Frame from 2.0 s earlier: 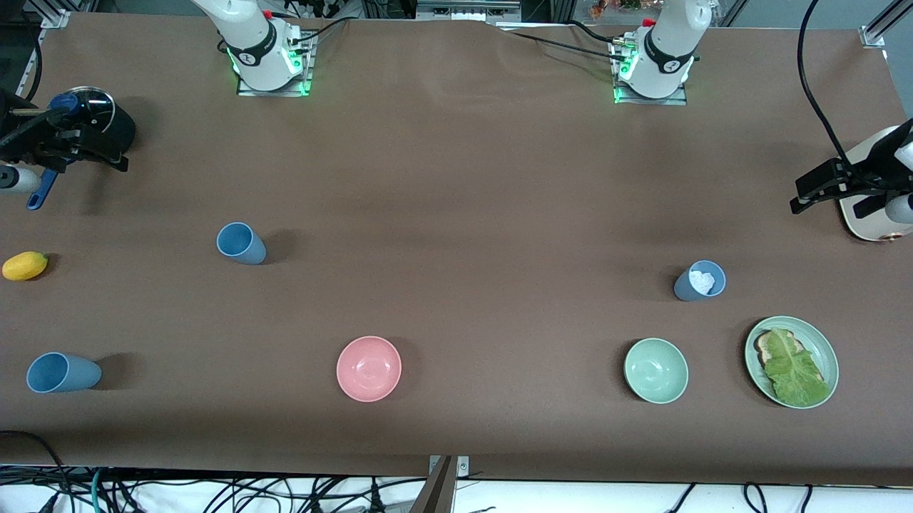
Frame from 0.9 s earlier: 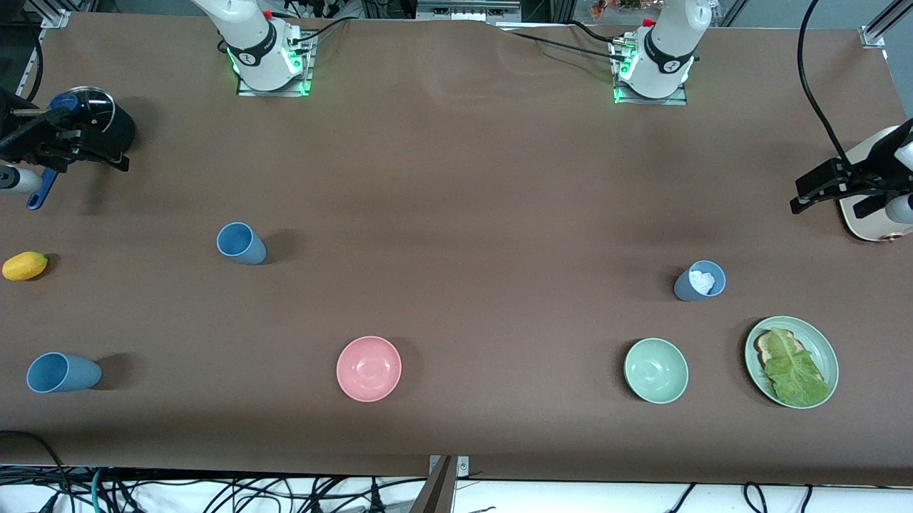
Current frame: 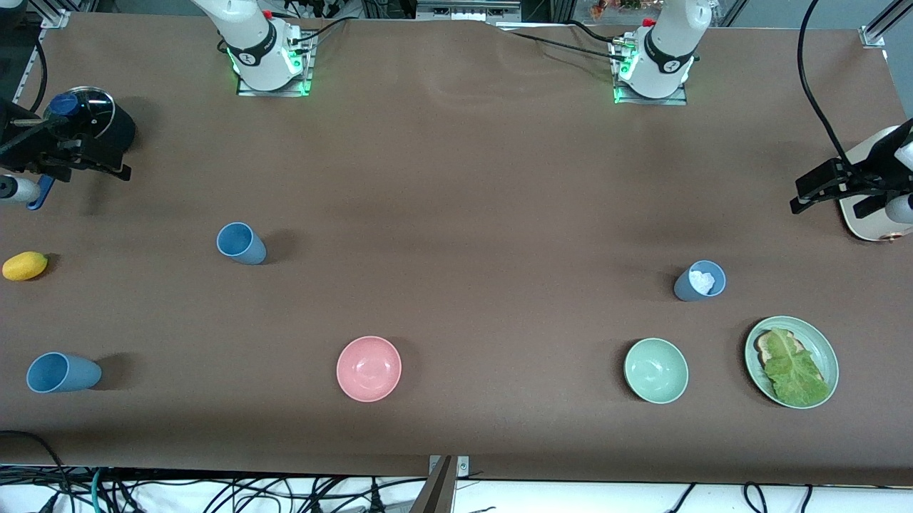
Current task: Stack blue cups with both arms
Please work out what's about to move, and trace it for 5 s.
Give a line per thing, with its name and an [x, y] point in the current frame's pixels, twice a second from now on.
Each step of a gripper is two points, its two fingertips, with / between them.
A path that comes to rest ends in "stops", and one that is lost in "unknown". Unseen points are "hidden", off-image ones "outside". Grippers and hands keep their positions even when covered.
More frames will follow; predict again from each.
robot's left gripper: [795, 208]/[853, 212] [795, 208]/[853, 212] [795, 208]/[853, 212] [795, 208]/[854, 212] [795, 208]/[854, 212] [795, 208]/[854, 212] [795, 208]/[854, 212] [795, 208]/[854, 212] [794, 215]/[851, 218] [774, 259]/[821, 257] [732, 290]/[773, 289]
robot's right gripper: [72, 177]/[127, 175] [71, 178]/[126, 177] [71, 178]/[126, 177] [71, 178]/[126, 177] [72, 179]/[127, 177] [72, 179]/[127, 178] [72, 179]/[127, 178] [72, 179]/[127, 178] [72, 179]/[127, 178] [72, 180]/[127, 179] [88, 190]/[140, 189]

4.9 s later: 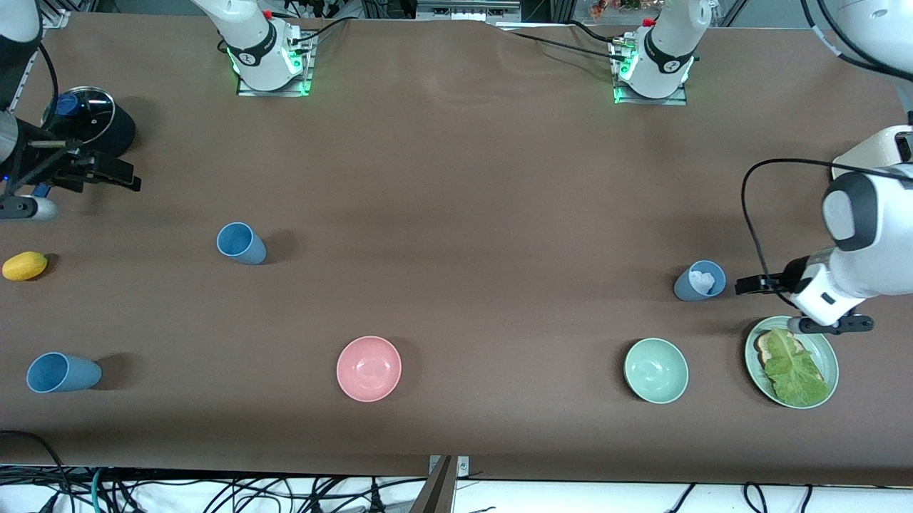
blue cup with white contents: [700, 281] [700, 281] [700, 281] [684, 285] [603, 272] [523, 260] [489, 254] stops
empty blue cup: [241, 244] [241, 244] [241, 244] [241, 244] [241, 244] [241, 244] [240, 244] [234, 244] [270, 247] [372, 234] [456, 220]
robot's left gripper: [739, 289]/[781, 287] [713, 287]/[752, 287] [708, 285]/[737, 285] [707, 287]/[707, 287] [605, 278]/[605, 278] [506, 251]/[506, 251] [502, 253]/[504, 252] [535, 271]/[565, 262] [659, 297]/[701, 287] [727, 289]/[772, 282] [757, 273]/[804, 265]
robot's right gripper: [84, 187]/[137, 186] [107, 204]/[156, 203] [128, 213]/[174, 213] [175, 229]/[216, 229] [190, 232]/[229, 232] [195, 240]/[230, 239] [210, 242]/[222, 241] [212, 242]/[214, 242] [229, 248]/[231, 248] [350, 231]/[352, 231] [452, 200]/[454, 200]

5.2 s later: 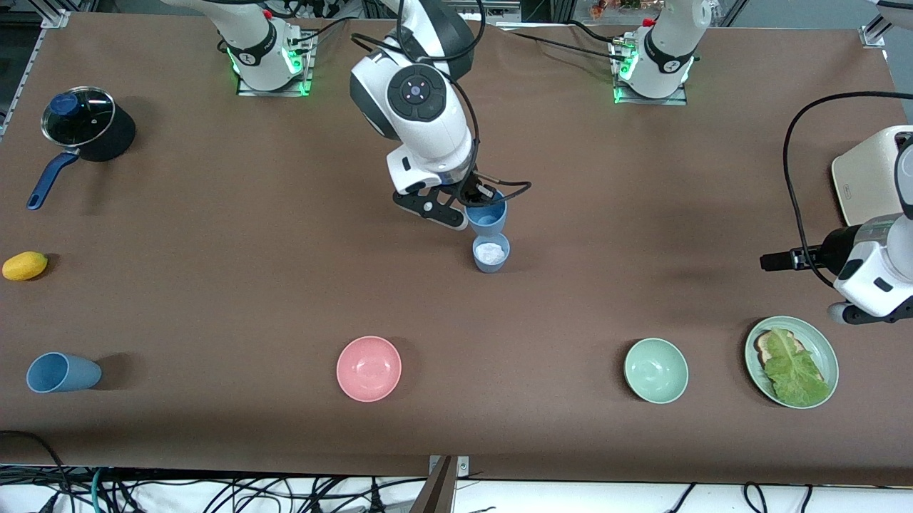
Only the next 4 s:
empty blue cup: [486, 215] [489, 223] [490, 235] [489, 244] stops
robot's left gripper: [764, 262]/[813, 255] [778, 254]/[830, 248] [796, 238]/[851, 231] [773, 200]/[832, 199] [766, 209]/[823, 207] [767, 217]/[822, 215] stops
robot's right gripper: [467, 202]/[469, 203] [471, 206]/[472, 207] [472, 225]/[473, 225] [469, 226]/[475, 229] [399, 232]/[436, 244] [216, 251]/[263, 260] [118, 210]/[168, 217] [96, 174]/[146, 183] [92, 182]/[146, 190]

